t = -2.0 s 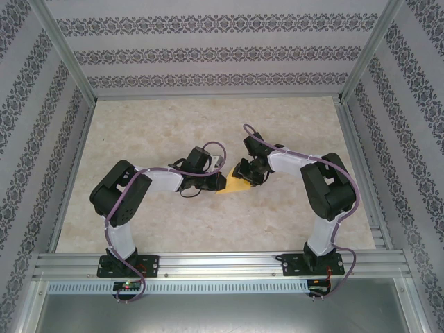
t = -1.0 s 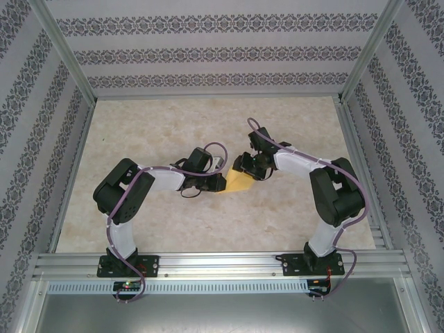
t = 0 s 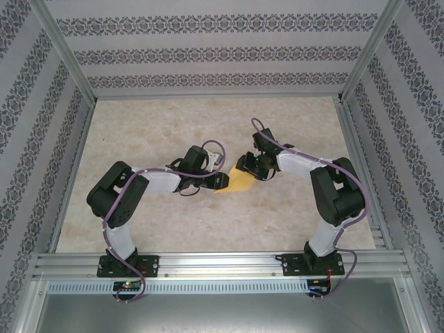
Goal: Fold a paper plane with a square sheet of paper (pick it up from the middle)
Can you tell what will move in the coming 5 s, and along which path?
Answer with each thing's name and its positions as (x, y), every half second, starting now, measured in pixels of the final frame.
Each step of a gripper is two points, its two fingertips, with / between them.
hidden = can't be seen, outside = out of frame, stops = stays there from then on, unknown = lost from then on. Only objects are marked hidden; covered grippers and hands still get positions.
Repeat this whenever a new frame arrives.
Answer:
robot's left gripper: (222, 181)/(228, 182) (230, 184)/(230, 185) (235, 186)/(235, 186) (239, 184)/(239, 184) (238, 187)/(238, 187) (237, 187)/(238, 187) (231, 181)/(235, 181) (237, 185)/(239, 185) (236, 186)/(236, 186) stops

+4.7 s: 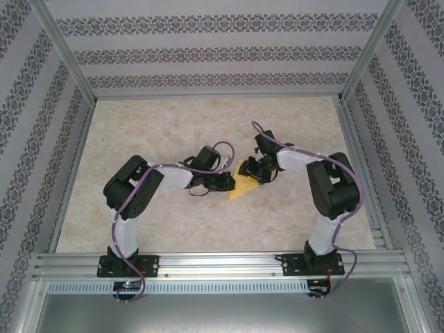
robot's right gripper: (241, 176)/(250, 181) (242, 177)/(251, 181) (243, 177)/(251, 181) (243, 177)/(251, 181) (243, 177)/(251, 181) (243, 178)/(251, 182) (243, 178)/(251, 182) (243, 177)/(250, 180) (243, 166)/(245, 168) (240, 175)/(240, 175) (242, 177)/(242, 177)

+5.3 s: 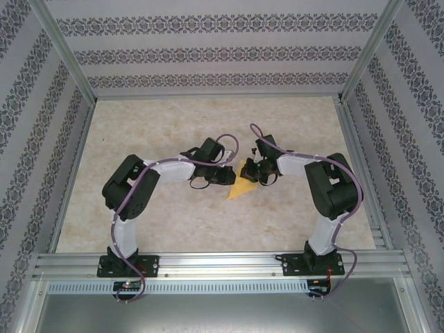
robot's right gripper: (242, 177)/(242, 177) (241, 177)/(242, 177) (242, 176)/(243, 177) (241, 175)/(242, 176) (245, 179)/(245, 179) (245, 179)/(245, 179) (245, 178)/(246, 178) (239, 178)/(240, 178) (252, 175)/(253, 176) (248, 167)/(249, 167) (247, 173)/(247, 174)

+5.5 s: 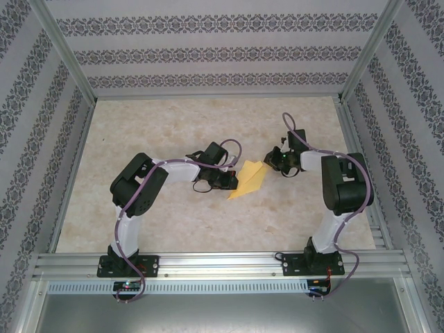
robot's left gripper: (236, 188)/(236, 188) (236, 188)/(236, 188) (237, 188)/(238, 188) (238, 191)/(241, 190) (234, 194)/(236, 194) (235, 194)/(238, 194) (230, 199)/(233, 199) (229, 198)/(232, 198) (234, 196)/(236, 196) (232, 196)/(234, 196) (231, 195)/(231, 195)
robot's right gripper: (264, 162)/(265, 162) (247, 169)/(248, 170) (243, 179)/(243, 180) stops

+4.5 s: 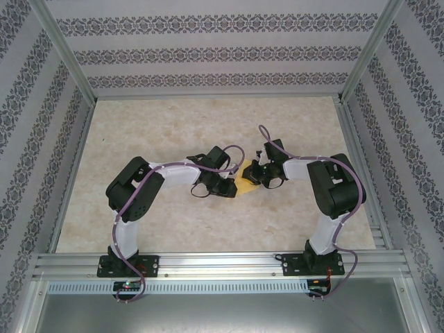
robot's right gripper: (242, 178)/(243, 179) (242, 178)/(243, 178) (237, 175)/(238, 176) (232, 183)/(233, 184) (234, 188)/(235, 188) (234, 188)/(235, 188) (234, 188)/(235, 188) (239, 185)/(240, 185) (241, 177)/(242, 178) (240, 180)/(240, 181) (244, 175)/(244, 176)

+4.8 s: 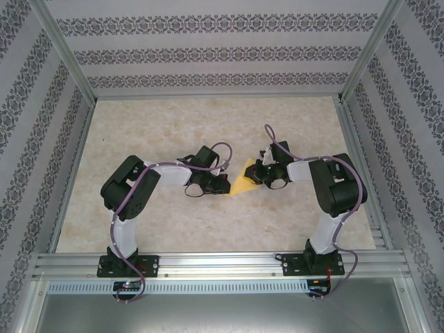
yellow folded paper: (248, 178) (248, 177) (237, 181) (238, 180) (239, 180) (240, 179) (240, 179) (238, 180) (238, 180) (235, 174) (232, 168)
robot's left gripper: (229, 193)/(229, 193) (230, 190)/(231, 189) (231, 186)/(232, 186) (228, 191)/(228, 191) (227, 190)/(228, 190) (227, 191)/(227, 191) (227, 190)/(227, 190) (227, 190)/(228, 190) (216, 181)/(225, 179) (207, 182)/(217, 179) (201, 170)/(214, 163)
robot's right gripper: (244, 176)/(245, 177) (243, 175)/(243, 176) (233, 180)/(233, 180) (237, 172)/(238, 173) (232, 182)/(233, 183) (244, 172)/(245, 173) (256, 161)/(257, 162) (243, 170)/(246, 172) (244, 171)/(250, 176) (236, 171)/(238, 172) (230, 153)/(230, 153)

